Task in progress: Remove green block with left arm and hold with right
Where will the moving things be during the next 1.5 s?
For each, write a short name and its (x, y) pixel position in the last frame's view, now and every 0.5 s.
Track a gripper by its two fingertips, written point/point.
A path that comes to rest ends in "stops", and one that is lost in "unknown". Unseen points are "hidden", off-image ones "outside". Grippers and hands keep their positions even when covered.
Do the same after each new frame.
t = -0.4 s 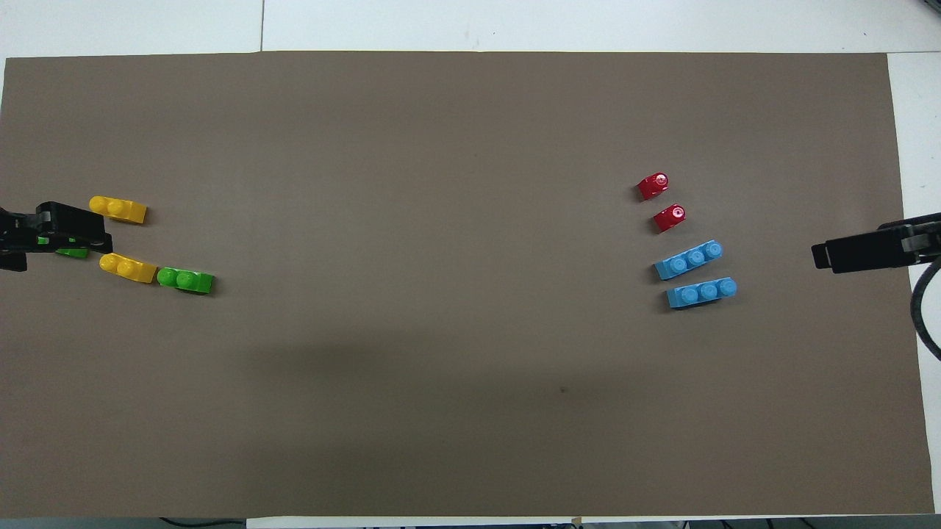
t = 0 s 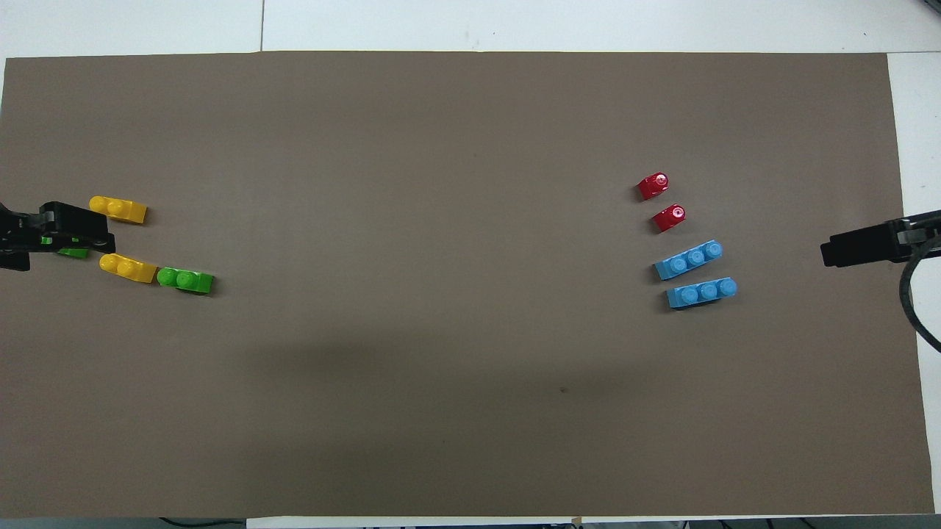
robot's right gripper: (918, 240)/(830, 253) (926, 243)/(836, 254) (927, 248)/(837, 256) (939, 248)/(847, 255)

